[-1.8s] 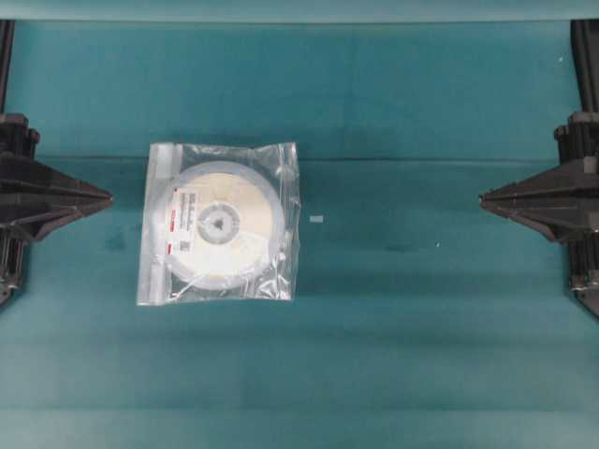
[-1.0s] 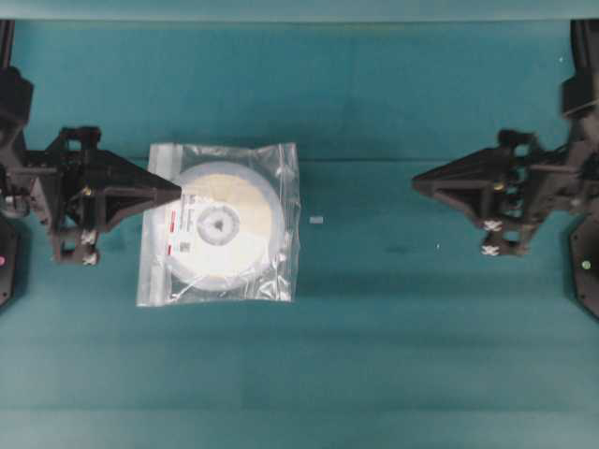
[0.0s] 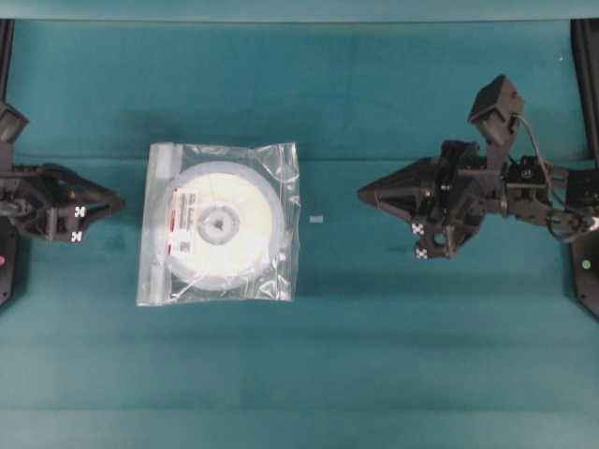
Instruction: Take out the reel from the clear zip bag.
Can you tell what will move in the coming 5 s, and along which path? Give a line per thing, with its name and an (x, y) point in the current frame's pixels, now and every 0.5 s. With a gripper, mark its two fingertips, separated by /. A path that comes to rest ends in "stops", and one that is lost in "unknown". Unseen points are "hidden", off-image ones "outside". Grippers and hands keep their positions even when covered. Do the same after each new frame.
robot's left gripper: (113, 188)/(127, 201) (112, 189)/(135, 210) (141, 190)/(166, 208) (150, 190)/(172, 204) (164, 199)/(164, 199) stops
robot's right gripper: (365, 191)/(366, 190) (363, 198)/(364, 197) (363, 200)/(363, 199) (362, 203)/(363, 201) (364, 208)/(364, 207) (339, 226)/(362, 208) (299, 223)/(330, 206) (277, 224)/(309, 209) (263, 223)/(296, 210) (250, 224)/(284, 212) (241, 227)/(273, 215)

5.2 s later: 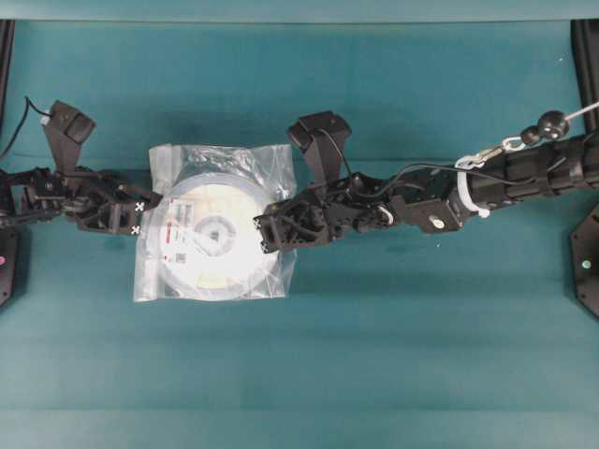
white plastic reel: (214, 236) (223, 236) (262, 232) (304, 228) (332, 226) (353, 225) (368, 226) (376, 226) (378, 228) stops
robot's right gripper: (248, 229)/(271, 220) (273, 229)/(280, 227) (312, 225)/(319, 222) (355, 220)/(360, 218) (386, 218)/(388, 218) (408, 217)/(410, 217) (422, 220)/(424, 219) (430, 218)/(432, 218) (429, 223)/(437, 222) (413, 226)/(453, 221) (413, 220)/(450, 215)

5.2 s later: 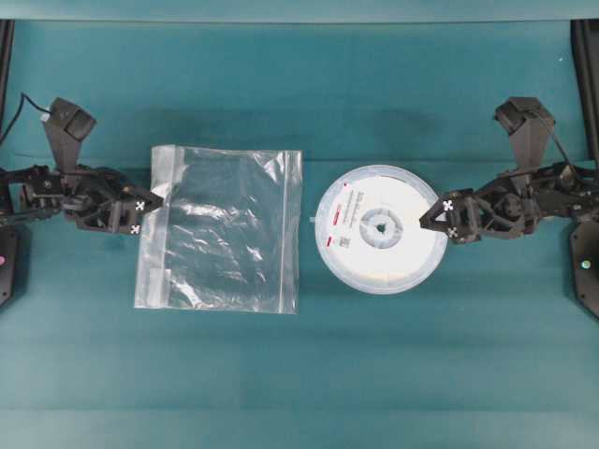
robot's left gripper: (159, 193)/(168, 199) (150, 183)/(178, 201) (140, 164)/(162, 194) (109, 154)/(118, 204) (101, 145)/(106, 205) (98, 139)/(103, 204) (97, 139)/(102, 204) (99, 150)/(100, 215) stops
robot's right gripper: (414, 220)/(450, 213) (415, 221)/(449, 209) (418, 220)/(445, 199) (429, 226)/(443, 180) (449, 218)/(454, 154) (457, 228)/(458, 161) stops

